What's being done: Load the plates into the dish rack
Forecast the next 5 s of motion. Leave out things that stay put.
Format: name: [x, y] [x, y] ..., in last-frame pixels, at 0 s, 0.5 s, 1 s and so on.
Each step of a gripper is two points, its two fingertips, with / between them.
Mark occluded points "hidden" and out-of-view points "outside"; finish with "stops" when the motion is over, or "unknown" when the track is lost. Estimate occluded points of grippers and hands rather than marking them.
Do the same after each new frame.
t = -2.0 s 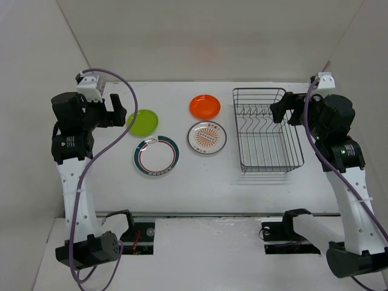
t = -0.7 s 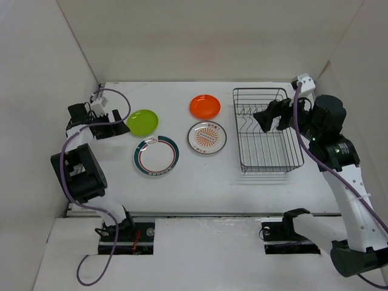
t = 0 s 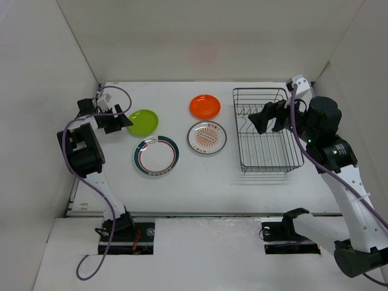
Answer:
lime green plate: [142, 122] [142, 122] [143, 122] [143, 107] [156, 108] [165, 117] [198, 101] [250, 92] [257, 100] [253, 109] [246, 117]
robot's left gripper: [121, 128]/[132, 124] [126, 123]/[132, 120] [130, 122]/[131, 122] [129, 105]/[129, 105] [142, 98]/[142, 99] [152, 106]/[153, 106] [139, 101]/[155, 107] [129, 103]/[148, 106] [129, 103]/[148, 106] [131, 105]/[149, 108] [132, 105]/[150, 109]
robot's right gripper: [249, 115]/[269, 106] [243, 116]/[262, 109] [238, 118]/[257, 110] [224, 123]/[240, 116] [184, 114]/[194, 104] [172, 118]/[175, 115] [201, 103]/[202, 103] [261, 92]/[263, 92] [264, 102]/[266, 102] [259, 109]/[261, 109] [252, 111]/[260, 111]

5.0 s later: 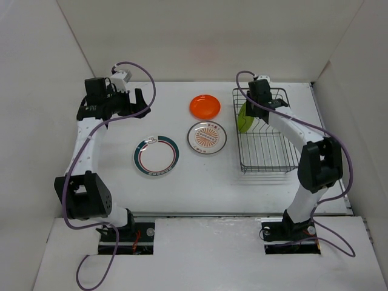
orange plate: [205, 107] [205, 107] [205, 107] [205, 107] [205, 107] [205, 107] [207, 108] [193, 96] [190, 96] [200, 118] [200, 115]
robot's left gripper: [132, 105]/[150, 109] [158, 108]/[173, 112] [175, 112]/[185, 109] [183, 107]/[194, 101] [188, 106]/[196, 102] [191, 106]/[195, 104] [193, 107]/[194, 106] [178, 96]/[179, 96] [175, 90]/[175, 90] [186, 106]/[186, 107] [186, 104]/[187, 104]
robot's right gripper: [252, 111]/[261, 111] [254, 97]/[277, 99] [251, 110]/[273, 107] [248, 120]/[271, 115] [251, 122]/[274, 118] [252, 123]/[275, 119] [250, 129]/[272, 125] [244, 133]/[265, 129] [227, 117]/[246, 111] [210, 114]/[225, 108] [210, 113]/[211, 113]

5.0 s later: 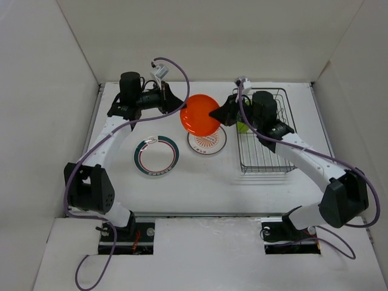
orange plate: [200, 115] [246, 94] [272, 93] [266, 102] [261, 105] [257, 111] [254, 116] stops
robot's left gripper: [186, 104]/[187, 104] [164, 98]/[182, 103] [154, 88]/[174, 94] [154, 91]/[174, 96] [154, 91]/[174, 96] [154, 90]/[174, 96] [129, 94]/[150, 96] [112, 140]/[132, 143] [126, 150]/[141, 152] [134, 146]/[142, 148] [141, 151]/[143, 151]
robot's right gripper: [210, 113]/[211, 113] [264, 90]/[266, 90] [281, 95]/[282, 95] [274, 102]/[276, 102] [269, 105]/[270, 105] [264, 107]/[272, 107] [262, 103]/[284, 105] [245, 103]/[265, 99] [228, 122]/[245, 113] [229, 124]/[245, 115] [228, 126]/[244, 118]

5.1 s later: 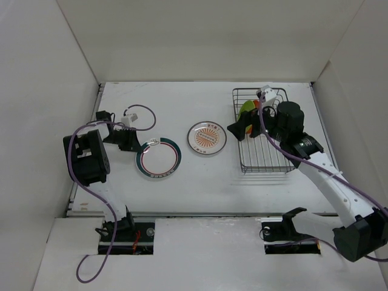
white plate with teal and red rim: [158, 158] [159, 159] [169, 153] [170, 148] [209, 126] [275, 90] [283, 91] [277, 101] [274, 105] [271, 109] [270, 112]
robot's left gripper: [142, 151]/[143, 151] [144, 145]/[145, 145] [154, 137]/[154, 138] [155, 131]/[155, 132] [151, 122]/[159, 132] [143, 118]/[160, 125] [140, 118]/[158, 123] [139, 118]/[158, 123] [139, 118]/[158, 123] [139, 118]/[158, 123] [155, 122]/[170, 128]
robot's right gripper: [228, 127]/[244, 118] [214, 137]/[228, 126] [188, 140]/[198, 128] [179, 144]/[182, 139] [198, 129]/[199, 128] [289, 85]/[291, 85] [293, 96]/[295, 96] [287, 103]/[289, 103] [284, 106]/[286, 106] [279, 106]/[290, 107] [282, 96]/[305, 100]

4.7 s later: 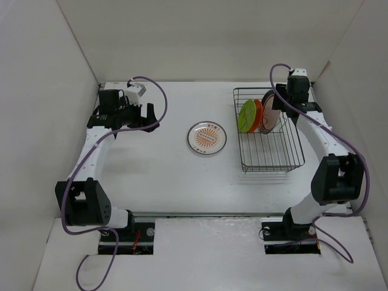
white plate with orange sunburst: [207, 138] [207, 138] [207, 138] [207, 138] [207, 138] [203, 136] [192, 129] [187, 130] [197, 128] [244, 105] [304, 81]
robot's left gripper: [141, 118]/[159, 124] [168, 128]/[180, 132] [182, 129]/[193, 131] [186, 131]/[195, 130] [191, 132]/[196, 131] [194, 135]/[195, 135] [176, 118]/[176, 118] [174, 119]/[174, 119] [174, 118]/[174, 119] [166, 116]/[178, 123] [161, 112]/[177, 119]
robot's right gripper: [278, 104]/[295, 105] [283, 90]/[306, 95] [269, 99]/[291, 99] [268, 103]/[290, 102] [262, 105]/[282, 103] [255, 109]/[275, 105] [242, 117]/[259, 112] [209, 132]/[221, 122] [197, 132]/[197, 132] [258, 93]/[260, 93] [314, 86]/[316, 86]

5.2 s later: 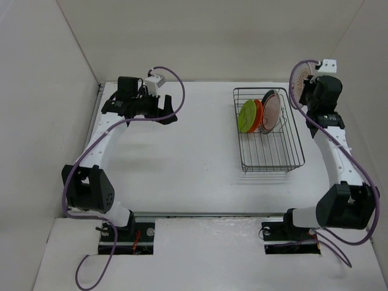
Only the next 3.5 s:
white plate with orange sunburst: [301, 85] [294, 95] [290, 99] [287, 103] [283, 113] stops
robot's left gripper: [161, 111]/[177, 118] [160, 112]/[176, 119] [160, 112]/[176, 119] [161, 113]/[177, 120] [161, 113]/[177, 120] [143, 103]/[163, 108] [87, 83]/[116, 81] [75, 102]/[107, 98]
robot's right gripper: [307, 89]/[309, 89] [300, 98]/[302, 98] [296, 102]/[298, 102] [293, 103]/[295, 103] [288, 102]/[299, 102] [293, 81]/[316, 83] [303, 91]/[332, 90] [306, 117]/[336, 117]

